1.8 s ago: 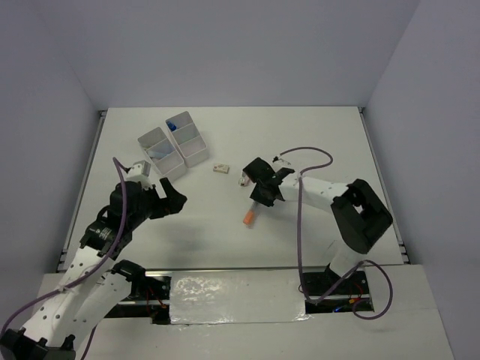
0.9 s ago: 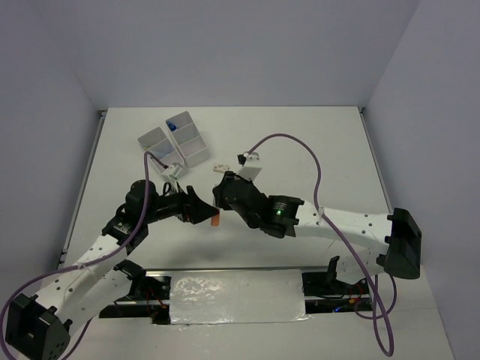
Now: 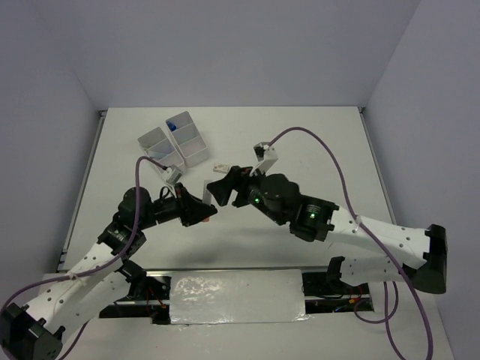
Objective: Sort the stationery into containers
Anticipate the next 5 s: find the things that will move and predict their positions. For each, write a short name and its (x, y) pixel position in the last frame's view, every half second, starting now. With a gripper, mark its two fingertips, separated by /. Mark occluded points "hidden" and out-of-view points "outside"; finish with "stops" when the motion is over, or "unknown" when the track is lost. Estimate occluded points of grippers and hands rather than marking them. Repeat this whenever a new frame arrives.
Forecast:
orange highlighter: (207, 201) (208, 211) (207, 205) (184, 150) (169, 142) (163, 150) stops
robot's left gripper: (214, 207)/(217, 209) (217, 217)/(218, 221) (214, 203)/(221, 217) (135, 193)/(162, 183) (100, 198)/(128, 184) (110, 195)/(139, 184) (113, 194)/(141, 184) (114, 192)/(143, 183) (118, 191)/(147, 183) (123, 190)/(152, 184) (126, 190)/(154, 184)
robot's right gripper: (208, 185)/(227, 181) (199, 203)/(208, 192) (199, 195)/(201, 193) (190, 121)/(195, 121) (167, 130)/(170, 130) (159, 136)/(169, 135) (150, 140)/(169, 135) (190, 119)/(203, 118) (212, 163)/(225, 155) (218, 172)/(228, 163) (222, 174)/(227, 170)

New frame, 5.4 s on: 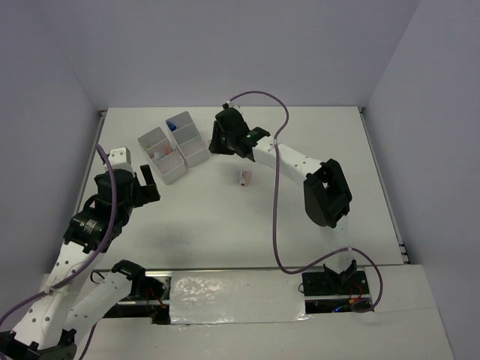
small white staple box: (215, 153) (200, 149) (190, 150) (188, 151) (187, 151) hidden hidden hidden hidden hidden hidden
pink mini stapler: (245, 178) (245, 178) (245, 178) (245, 178) (245, 178) (245, 178) (245, 178) (245, 178) hidden (241, 207) (235, 209)
robot's left gripper: (125, 189)/(154, 184) (122, 190)/(151, 183) (121, 190)/(150, 183) (120, 190)/(149, 183) (121, 190)/(150, 183) (143, 188)/(170, 186) (218, 173)/(240, 177) (232, 172)/(252, 178) (241, 178)/(248, 180) (239, 207)/(245, 213) (233, 209)/(237, 218)
robot's right gripper: (211, 149)/(218, 150) (202, 141)/(206, 147) (192, 143)/(196, 149) (189, 140)/(194, 148) (189, 140)/(197, 151) (222, 127)/(240, 135) (273, 176)/(294, 181) (290, 185)/(313, 188) (287, 189)/(310, 191) (271, 193)/(289, 190) (235, 213)/(251, 207)

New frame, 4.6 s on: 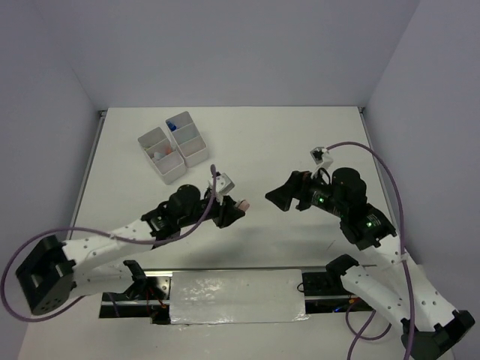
pink mini stapler: (241, 207) (234, 210) (227, 212) (219, 174) (191, 161) hidden hidden hidden (172, 168) stops
robot's left gripper: (239, 206)/(245, 213) (232, 209)/(236, 219) (230, 209)/(234, 219) (180, 180)/(208, 182) (87, 186)/(118, 171) (89, 191)/(120, 176) (86, 190)/(116, 175) (88, 189)/(118, 173) stops
robot's right gripper: (266, 194)/(283, 191) (232, 213)/(248, 208) (230, 211)/(233, 211) (231, 170)/(236, 170) (193, 165)/(198, 168) (179, 156)/(183, 160) (175, 159)/(179, 163) (173, 159)/(177, 163) (169, 158)/(180, 167) (186, 140)/(211, 147) (298, 166)/(328, 166)

